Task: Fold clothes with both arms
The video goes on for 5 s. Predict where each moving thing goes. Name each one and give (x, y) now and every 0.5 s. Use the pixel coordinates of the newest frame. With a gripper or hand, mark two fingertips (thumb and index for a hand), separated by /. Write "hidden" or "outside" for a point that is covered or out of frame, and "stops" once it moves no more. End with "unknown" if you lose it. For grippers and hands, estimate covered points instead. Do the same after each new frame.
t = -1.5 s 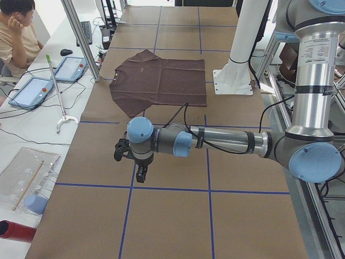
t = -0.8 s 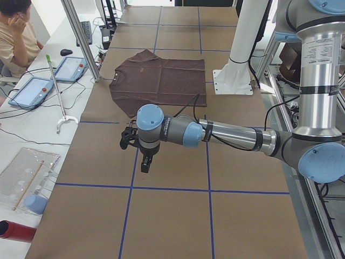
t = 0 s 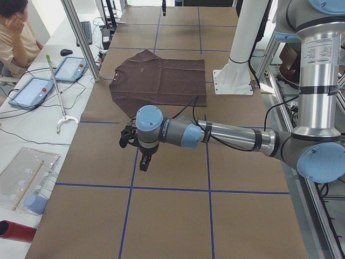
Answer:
person's hand: (15, 16)/(20, 16) (11, 18)/(17, 18) (7, 20)/(13, 20) (8, 26)/(13, 26) (13, 35)/(17, 36) (13, 38)/(18, 40) (11, 38)/(16, 39) (9, 37)/(14, 38) stops
robot's left gripper: (145, 167)/(151, 149) (144, 164)/(151, 147) (143, 163)/(150, 145) (143, 162)/(150, 145) (143, 162)/(150, 145) (143, 162)/(150, 145) (143, 162)/(150, 144) (143, 159)/(150, 142) (142, 150)/(150, 133) (140, 120)/(144, 106) (131, 116)/(133, 105)
robot's right gripper: (166, 16)/(166, 12) (151, 36)/(154, 32) (146, 49)/(149, 45) (145, 51)/(148, 47) (145, 52)/(148, 49) (146, 52)/(147, 50) (145, 52)/(146, 51) (144, 54)/(144, 54) (139, 61)/(139, 61) (138, 60)/(141, 57) (147, 49)/(152, 46)

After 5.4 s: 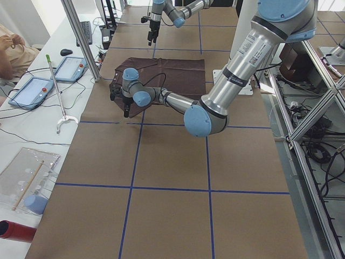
robot's left gripper: (126, 117)/(128, 107) (129, 118)/(130, 110) (130, 118)/(131, 111) (131, 119)/(132, 113) (131, 114)/(132, 113) (132, 99)/(132, 98) (136, 89)/(136, 89) (134, 86)/(133, 85) (146, 85)/(146, 77) (157, 86)/(157, 77) (157, 86)/(157, 76)
robot's right gripper: (150, 46)/(155, 43) (150, 46)/(155, 43) (150, 46)/(155, 43) (151, 46)/(155, 43) (150, 46)/(155, 43) (150, 45)/(155, 43) (150, 46)/(155, 43) (151, 46)/(155, 44) (168, 53)/(172, 51) (191, 60)/(195, 56) (199, 61)/(204, 57)

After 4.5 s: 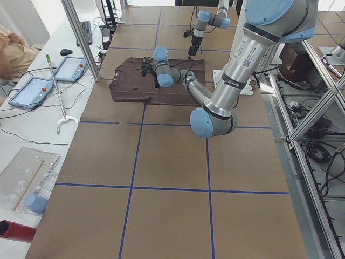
robot's left gripper: (157, 86)/(157, 77) (157, 86)/(157, 76) (157, 86)/(157, 76) (156, 86)/(156, 76) (157, 86)/(157, 76) (162, 87)/(161, 77) (181, 92)/(179, 82) (183, 92)/(180, 83) (183, 92)/(180, 82) (183, 92)/(181, 82) (188, 95)/(185, 85)
robot's right gripper: (192, 60)/(196, 56) (199, 61)/(204, 57) (200, 62)/(204, 59) (202, 61)/(202, 61) (202, 60)/(202, 60) (203, 59)/(203, 59) (204, 58)/(204, 58) (202, 61)/(206, 57) (202, 62)/(206, 58) (204, 61)/(204, 60) (204, 60)/(204, 59)

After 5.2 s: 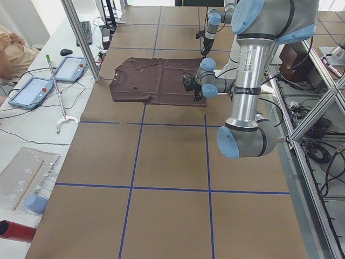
robot's left gripper: (194, 100)/(191, 91) (203, 107)/(199, 98) (204, 107)/(200, 101) (203, 106)/(201, 102) (202, 105)/(202, 104) (205, 108)/(202, 103) (205, 108)/(202, 102) (204, 104)/(204, 104) (208, 97)/(208, 97) (216, 89)/(216, 89) (188, 84)/(188, 84)
robot's right gripper: (204, 59)/(204, 59) (204, 59)/(204, 59) (204, 59)/(204, 58) (203, 58)/(203, 58) (203, 58)/(203, 58) (203, 58)/(203, 58) (202, 58)/(203, 58) (202, 58)/(202, 57) (205, 55)/(205, 55) (207, 46)/(207, 46) (189, 44)/(189, 44)

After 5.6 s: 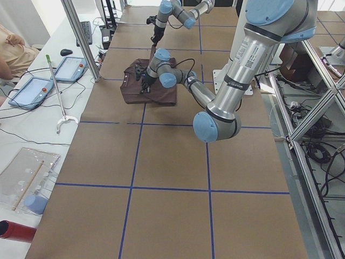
dark brown T-shirt: (150, 81) (148, 82) (146, 83) (146, 83) (146, 83) (146, 83) (146, 83) (153, 81) (164, 77) (173, 74) (179, 73)
robot's left gripper: (141, 93)/(141, 93) (130, 95)/(130, 95) (125, 99)/(125, 97) (125, 96)/(124, 92) (126, 97)/(126, 92) (126, 97)/(126, 93) (127, 97)/(127, 93) (127, 97)/(127, 93) (128, 95)/(127, 90) (128, 91)/(128, 87) (136, 90)/(136, 85)
robot's right gripper: (155, 46)/(156, 46) (143, 52)/(143, 52) (137, 54)/(138, 54) (147, 54)/(150, 52) (166, 60)/(171, 59) (168, 62)/(173, 60) (167, 61)/(172, 59) (169, 61)/(169, 61) (176, 57)/(176, 57) (207, 54)/(207, 54) (217, 55)/(218, 53)

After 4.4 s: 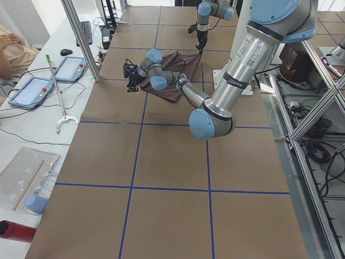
dark brown T-shirt: (172, 74) (178, 73) (184, 72) (187, 72) (187, 72) (187, 72) (187, 72) (187, 72) (187, 72) (182, 74) (176, 77)
robot's left gripper: (128, 92)/(128, 87) (132, 90)/(132, 86) (159, 87)/(158, 82) (175, 91)/(174, 85) (183, 96)/(181, 90) (184, 97)/(182, 92) (185, 99)/(183, 93) (187, 98)/(185, 93) (187, 96)/(186, 93) (182, 94)/(182, 94) (150, 90)/(150, 90)
robot's right gripper: (201, 54)/(201, 53) (218, 54)/(218, 53) (208, 56)/(212, 51) (197, 53)/(203, 49) (193, 52)/(199, 48) (193, 52)/(199, 48) (193, 52)/(199, 48) (193, 52)/(199, 48) (193, 53)/(199, 48) (193, 53)/(198, 48) (191, 52)/(196, 48)

